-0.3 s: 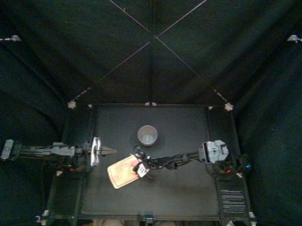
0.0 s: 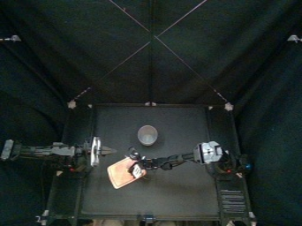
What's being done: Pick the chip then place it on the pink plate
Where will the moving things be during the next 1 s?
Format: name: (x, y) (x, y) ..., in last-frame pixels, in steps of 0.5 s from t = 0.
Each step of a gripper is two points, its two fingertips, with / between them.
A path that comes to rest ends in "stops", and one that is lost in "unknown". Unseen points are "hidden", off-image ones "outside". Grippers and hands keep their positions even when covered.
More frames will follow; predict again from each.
right gripper: (128, 172)/(129, 169) (128, 170)/(132, 165) (148, 163)/(149, 156)

